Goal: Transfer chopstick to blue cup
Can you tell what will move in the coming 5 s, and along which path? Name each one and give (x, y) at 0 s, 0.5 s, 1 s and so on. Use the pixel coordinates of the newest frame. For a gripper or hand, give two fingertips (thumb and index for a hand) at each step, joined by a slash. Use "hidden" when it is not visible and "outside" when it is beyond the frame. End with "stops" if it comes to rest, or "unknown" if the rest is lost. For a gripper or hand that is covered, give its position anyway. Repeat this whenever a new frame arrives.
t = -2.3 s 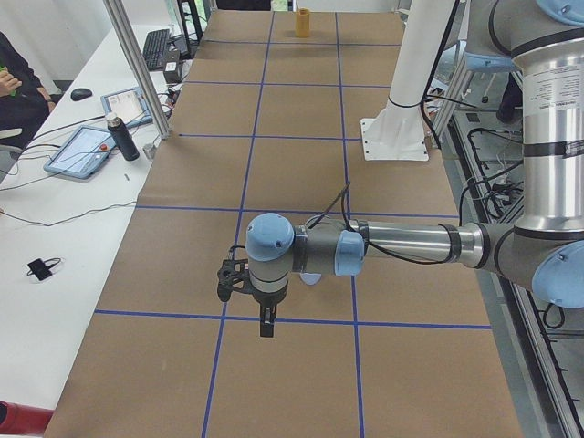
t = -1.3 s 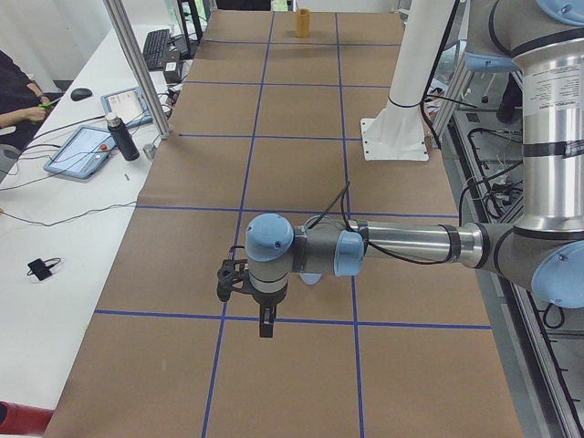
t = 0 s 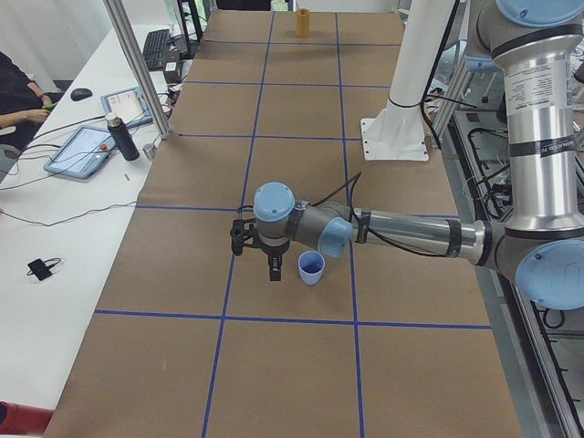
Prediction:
blue cup: (311, 268) (311, 268) (311, 268) (311, 268) (311, 267) (293, 228) (276, 189) (261, 154) (259, 132) (259, 123) (262, 125)
robot's left gripper: (276, 276)/(277, 246) (300, 284)/(300, 256) (306, 287)/(307, 259) (311, 288)/(312, 261) (312, 283)/(313, 264) (310, 267)/(310, 266) (282, 225)/(282, 223) (264, 153)/(264, 152) (261, 127)/(261, 126) (262, 124)/(262, 124) (266, 127)/(266, 126)

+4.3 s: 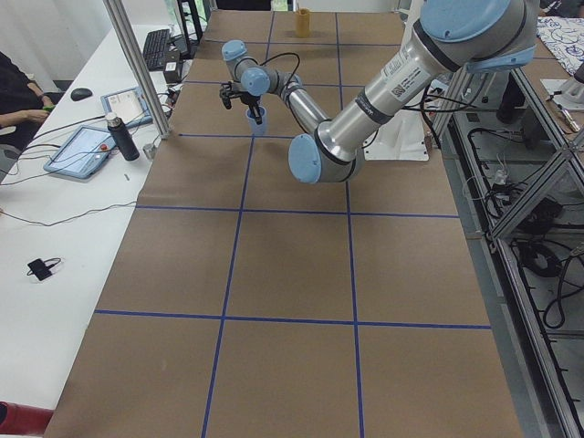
robot's left gripper: (260, 124)/(260, 123) (265, 126)/(265, 125) (266, 126)/(266, 126) (264, 127)/(261, 115) (261, 122)/(256, 107) (264, 125)/(260, 108) (266, 127)/(261, 111) (266, 129)/(262, 113) stops
robot's right gripper: (289, 6)/(288, 0) (289, 6)/(288, 0) (289, 6)/(288, 0) (289, 6)/outside outside outside outside (305, 4)/outside (305, 6)/(293, 2) (304, 9)/(292, 6) (299, 10)/(295, 9)

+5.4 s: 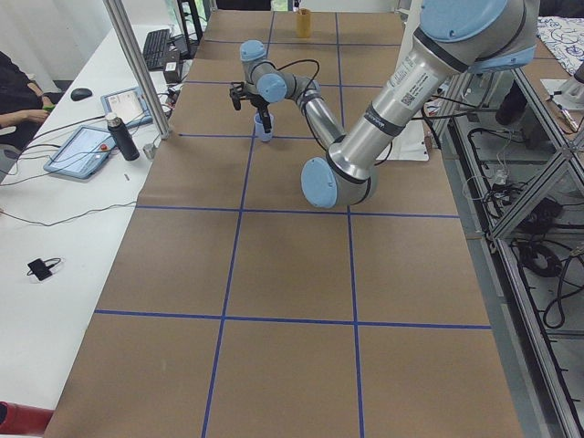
pink chopstick: (299, 9) hidden hidden hidden hidden hidden (254, 36) (251, 54) (251, 72) (253, 87) (254, 103)
hand on the right: (46, 104)/(52, 108) (46, 104)/(52, 108) (46, 104)/(52, 108) (46, 104)/(52, 108) (46, 104)/(52, 108) (46, 104)/(52, 108) (46, 104)/(52, 108) (21, 77)/(25, 72) outside outside outside
robot's left gripper: (268, 133)/(263, 117) (268, 132)/(263, 115) (269, 133)/(264, 117) (269, 134)/(264, 118) (269, 136)/(264, 120) (255, 134)/(251, 117) (232, 149)/(231, 129) (225, 180)/(227, 158) (228, 196)/(231, 173) (229, 201)/(232, 178) (229, 202)/(232, 179)
robot's right gripper: (297, 9)/(296, 9) (296, 6)/(295, 6) outside outside outside outside (239, 9)/(238, 8) (238, 39)/(237, 39) (234, 63)/(233, 62) (232, 77)/(232, 76) (239, 88)/(238, 87)

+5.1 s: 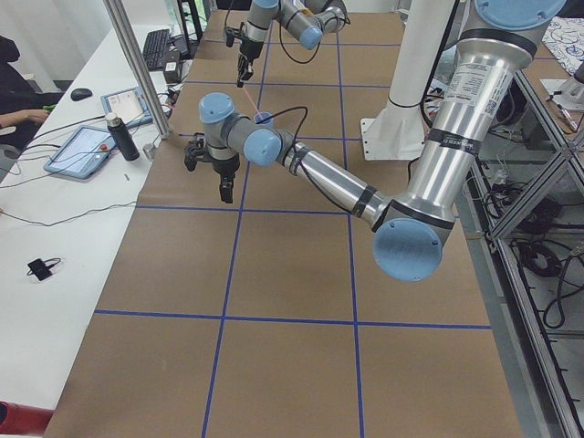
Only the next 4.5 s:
robot's left gripper: (229, 202)/(232, 179) (229, 203)/(232, 180) (228, 204)/(231, 181) (228, 207)/(230, 184) (228, 231)/(229, 205) (238, 280)/(240, 250) (252, 312)/(251, 281) (254, 323)/(254, 291) stops
robot's right gripper: (240, 90)/(240, 89) (244, 97)/(243, 95) (253, 92)/(248, 84) (261, 60)/(256, 52) (264, 34)/(265, 26) (273, 12)/(273, 4) (284, 5)/outside (290, 3)/outside stops

